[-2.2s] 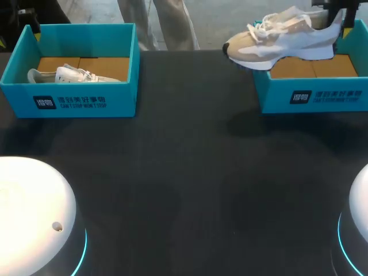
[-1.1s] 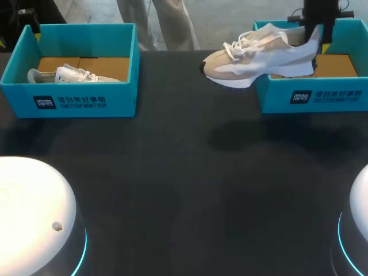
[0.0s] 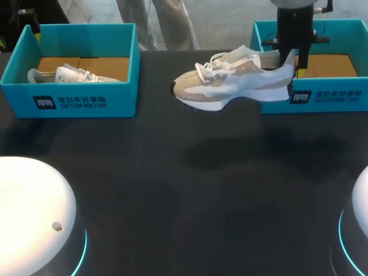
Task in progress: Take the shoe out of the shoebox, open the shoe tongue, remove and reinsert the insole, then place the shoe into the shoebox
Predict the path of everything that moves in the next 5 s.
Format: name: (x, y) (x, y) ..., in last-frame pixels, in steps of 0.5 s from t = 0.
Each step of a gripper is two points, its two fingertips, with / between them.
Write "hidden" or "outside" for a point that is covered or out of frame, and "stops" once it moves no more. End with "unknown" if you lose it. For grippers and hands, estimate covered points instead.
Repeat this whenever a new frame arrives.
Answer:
beige and white sneaker: (234, 80) (225, 99) (210, 122) (207, 128) (204, 134) (203, 152) (202, 166) (198, 171) stops
robot's right gripper: (290, 78)/(296, 78) (283, 100)/(290, 100) (268, 125)/(275, 126) (268, 126)/(275, 126) (261, 139)/(267, 140) (256, 158)/(262, 159) (253, 169)/(258, 170) (247, 173)/(253, 174) (233, 167)/(262, 170) (220, 158)/(253, 154) (209, 158)/(237, 144)

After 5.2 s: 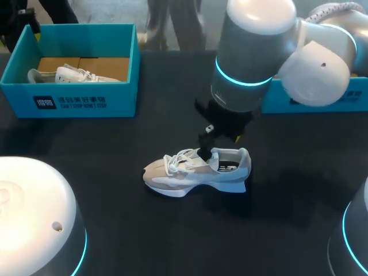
robot's right gripper: (207, 161)/(231, 142) (212, 164)/(227, 141) (219, 162)/(233, 138) (235, 160)/(243, 133) (246, 161)/(249, 134) (252, 162)/(252, 134) (255, 164)/(254, 136) (263, 172)/(258, 143) (272, 177)/(269, 150) (274, 177)/(272, 150) (274, 177)/(273, 151)

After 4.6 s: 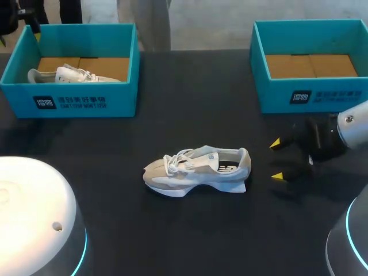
robot's left gripper: (35, 39)/(5, 44) (35, 39)/(5, 44) (35, 39)/(5, 44) (35, 39)/(5, 44) (35, 39)/(5, 44) (35, 39)/(5, 44) (35, 39)/(5, 44) (35, 39)/(5, 44) (35, 39)/(5, 44) (39, 33)/(10, 44) (48, 22)/(25, 38)
robot's right gripper: (274, 177)/(272, 151) (273, 176)/(273, 150) (258, 176)/(260, 151) (248, 179)/(249, 155) (241, 184)/(242, 159) (236, 186)/(238, 163) (235, 184)/(237, 162) (235, 181)/(236, 159) stops

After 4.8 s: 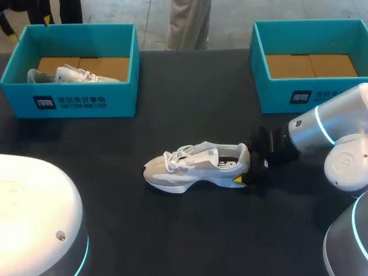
robot's left gripper: (44, 26)/(19, 39) (59, 23)/(43, 40) (73, 27)/(73, 46) (74, 28)/(74, 48) (75, 28)/(76, 47) (73, 36)/(86, 54) (84, 48)/(105, 63) (104, 64)/(132, 76) (130, 83)/(160, 92) (143, 102)/(173, 111) (164, 120)/(193, 131)

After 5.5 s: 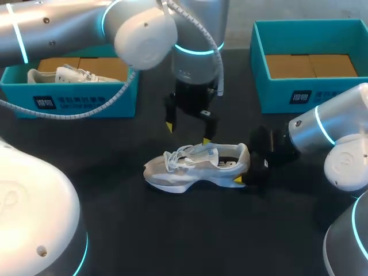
robot's left gripper: (175, 130)/(203, 142) (176, 130)/(204, 141) (178, 137)/(209, 144) (189, 146)/(220, 153) (190, 153)/(220, 159) (179, 154)/(209, 159) (173, 150)/(197, 152) (175, 147)/(178, 147) (158, 145)/(160, 145) (144, 157)/(146, 157) (135, 169)/(146, 168)

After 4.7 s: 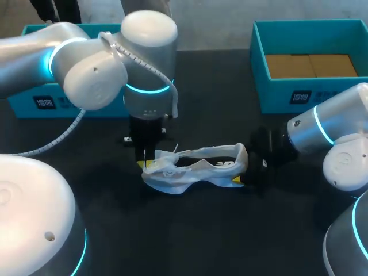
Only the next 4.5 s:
robot's left gripper: (143, 164)/(145, 164) (134, 167)/(155, 165) (142, 148)/(173, 149) (155, 132)/(182, 145) (180, 115)/(186, 123) (203, 124)/(203, 124) (211, 143)/(211, 144) (216, 152)/(216, 153) (217, 162)/(217, 162) (220, 162)/(220, 163)

